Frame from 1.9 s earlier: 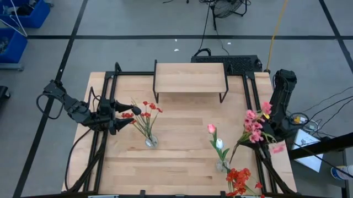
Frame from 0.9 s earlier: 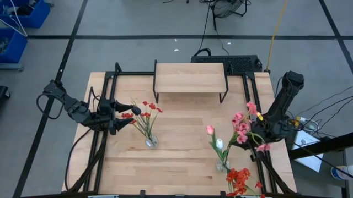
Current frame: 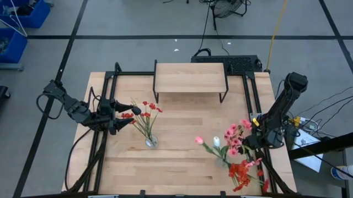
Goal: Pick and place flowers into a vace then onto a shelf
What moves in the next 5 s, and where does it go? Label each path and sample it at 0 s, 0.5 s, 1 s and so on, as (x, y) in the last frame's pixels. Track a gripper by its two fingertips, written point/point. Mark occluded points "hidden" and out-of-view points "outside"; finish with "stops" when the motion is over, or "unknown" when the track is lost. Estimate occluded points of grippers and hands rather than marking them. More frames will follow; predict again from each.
pink blossom sprig: (237, 140) (237, 137) (238, 131) (238, 132) (238, 133) (239, 132) (239, 132) (240, 132) (245, 137) (248, 139) (248, 137)
pink tulip: (209, 148) (208, 166) (206, 163) (205, 157) (203, 153) stops
white tulip: (219, 148) (220, 155) (222, 148) (223, 148) (224, 147) (224, 147) (224, 147) (224, 147) (225, 147) stops
robot's right gripper: (226, 149)/(226, 149) (225, 149)/(225, 149) (226, 147)/(226, 145) (227, 149)/(225, 143) (228, 150)/(225, 142) (229, 149)/(226, 141) (229, 149)/(226, 140) (228, 148)/(225, 140) (228, 153)/(225, 145) (231, 151)/(228, 143) (234, 155)/(231, 147)

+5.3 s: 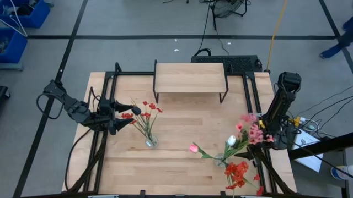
robot's right gripper: (234, 154)/(231, 147) (238, 151)/(236, 145) (244, 146)/(241, 140) (247, 146)/(243, 144) (264, 158)/(257, 157) (284, 152)/(284, 152) (274, 179)/(274, 179) (253, 196)/(253, 196) (239, 181)/(239, 181) (218, 152)/(218, 152) (216, 179)/(216, 179)

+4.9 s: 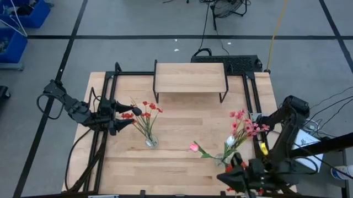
robot's right gripper: (215, 174)/(215, 174) (215, 197)/(215, 197) outside outside outside (206, 190)/(206, 188) (200, 188)/(201, 185) (211, 181)/(211, 180) (217, 179)/(218, 179) (216, 170)/(217, 168) (215, 170)/(219, 164)

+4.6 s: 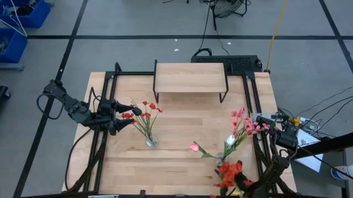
pink blossom sprig: (244, 130) (243, 127) (241, 124) (241, 122) (241, 121) (240, 120) (239, 118) (238, 117) stops
clear glass vase: (222, 159) (222, 157) (223, 155) (223, 154) (223, 153) (224, 152) (225, 151) stops
pink tulip: (204, 152) (205, 151) (207, 149) (207, 147) (207, 146) (208, 146) stops
white tulip: (228, 146) (228, 144) (229, 142) (229, 140) (228, 139) (228, 138) (228, 137) stops
orange-red flower sprig: (231, 175) (232, 173) (233, 171) (232, 168) (232, 167) (232, 166) (233, 164) (232, 163) (232, 162) (231, 162) (231, 160)
robot's right gripper: (215, 170)/(217, 167) (215, 169)/(219, 163) (213, 172)/(217, 167) (214, 166)/(218, 162) (215, 166)/(221, 161) (213, 164)/(219, 160) (215, 162)/(221, 159) (213, 169)/(219, 167) (223, 165)/(230, 165) (222, 157)/(230, 158) (222, 156)/(231, 156)

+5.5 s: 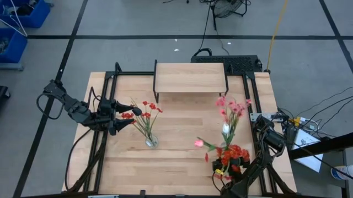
pink blossom sprig: (232, 115) (233, 115) (237, 113) (242, 110) (246, 107) (246, 105) (243, 103) (244, 102) (242, 102) (238, 101) (236, 96)
clear glass vase: (226, 148) (226, 148) (227, 147) (229, 145) (230, 143) (230, 141) (230, 139) (230, 139) (229, 138) (226, 136) (224, 131)
pink tulip: (209, 145) (211, 146) (213, 141) (214, 135) (216, 128) (216, 124) (214, 122) (213, 122) (212, 123) (210, 127) (207, 123)
white tulip: (226, 135) (227, 135) (229, 132) (231, 129) (233, 126) (232, 123) (231, 121) (231, 120) (229, 120) (227, 121) (224, 116)
orange-red flower sprig: (230, 157) (233, 158) (233, 155) (233, 151) (232, 148) (230, 145) (230, 143) (230, 143) (230, 143) (228, 144) (226, 140)
robot's right gripper: (220, 153)/(232, 152) (222, 155)/(237, 154) (221, 151)/(236, 150) (221, 144)/(236, 143) (221, 140)/(235, 139) (220, 135)/(234, 134) (219, 132)/(232, 130) (219, 131)/(231, 130) (218, 131)/(229, 129) (215, 131)/(226, 128) (214, 127)/(225, 125)

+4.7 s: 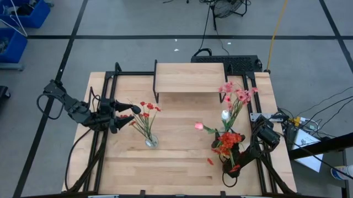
pink blossom sprig: (236, 101) (235, 93) (234, 79) (246, 67) (267, 63) (243, 42) (235, 37) (228, 33) (222, 30) (224, 28) (224, 28)
clear glass vase: (226, 135) (223, 129) (222, 117) (225, 104) (228, 90) (218, 80) (218, 79) stops
pink tulip: (209, 129) (205, 119) (205, 110) (211, 100) (210, 83) (199, 66) (199, 67) (199, 68) (197, 67) (197, 62) (198, 62)
white tulip: (226, 122) (224, 113) (223, 101) (229, 87) (236, 71) (211, 65) (211, 69) (211, 72) stops
orange-red flower sprig: (228, 144) (225, 137) (225, 126) (230, 112) (229, 96) (222, 76) (222, 73) (223, 70) (223, 68) stops
robot's right gripper: (216, 129)/(226, 126) (214, 125)/(225, 123) (210, 113)/(222, 110) (215, 96)/(227, 94) (219, 85)/(231, 86) (209, 75)/(221, 74) (208, 70)/(219, 69) stops

